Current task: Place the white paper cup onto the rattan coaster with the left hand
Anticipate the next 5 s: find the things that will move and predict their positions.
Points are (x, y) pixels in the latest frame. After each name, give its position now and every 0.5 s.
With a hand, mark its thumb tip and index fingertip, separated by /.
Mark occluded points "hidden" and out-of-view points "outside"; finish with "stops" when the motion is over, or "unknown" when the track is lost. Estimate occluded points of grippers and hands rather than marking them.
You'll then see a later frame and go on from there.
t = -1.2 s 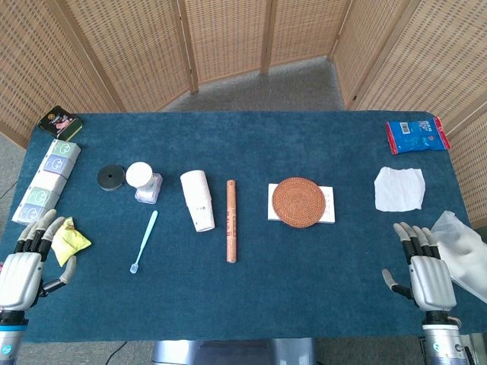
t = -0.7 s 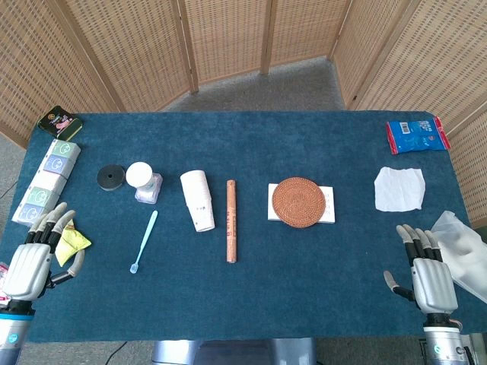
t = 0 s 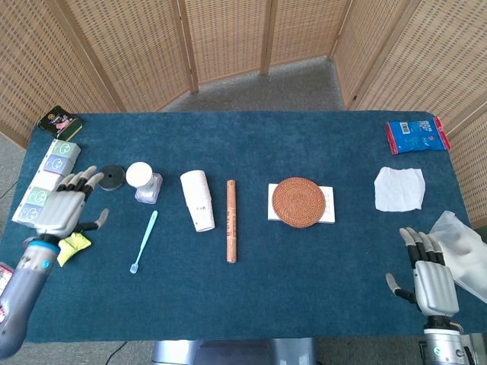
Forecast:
white paper cup: (141, 176) (141, 176) (141, 176) (141, 176) (142, 179) (161, 176) (221, 182) (265, 191) (293, 198) (300, 200) (302, 199)
left robot hand: (107, 210)/(102, 175) (127, 187)/(122, 154) (142, 192)/(139, 159) (145, 189)/(143, 154) (145, 186)/(145, 163) (163, 182)/(166, 160) (222, 191)/(231, 168) (264, 199)/(274, 176) (292, 205)/(302, 183) (299, 207)/(310, 186) (301, 208)/(315, 184)
right robot hand: (389, 275)/(402, 230) (391, 273)/(405, 229) (393, 274)/(406, 230) (398, 276)/(413, 232) (399, 276)/(415, 233) (397, 277)/(412, 233) (405, 287)/(421, 243) (429, 303)/(449, 258) (442, 311)/(466, 266) (447, 314)/(471, 270) (449, 316)/(474, 273)

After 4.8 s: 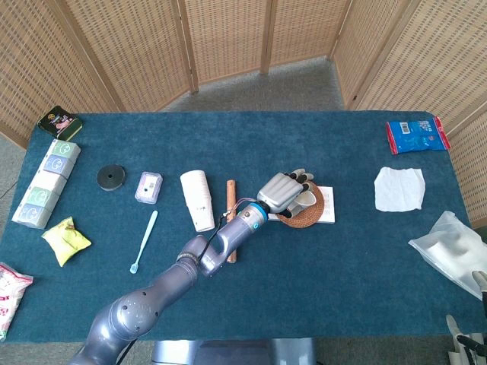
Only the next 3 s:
left robot hand: (301, 208)/(312, 187) (300, 210)/(320, 180) (302, 197)/(324, 164) (216, 203)/(234, 163) (95, 233)/(96, 189) (37, 271)/(27, 228) (45, 278)/(34, 236)
right robot hand: (449, 316)/(474, 272) (449, 316)/(474, 273) (451, 312)/(477, 269) (431, 281)/(452, 238) (412, 267)/(428, 223) (402, 270)/(416, 225) (395, 275)/(407, 230)

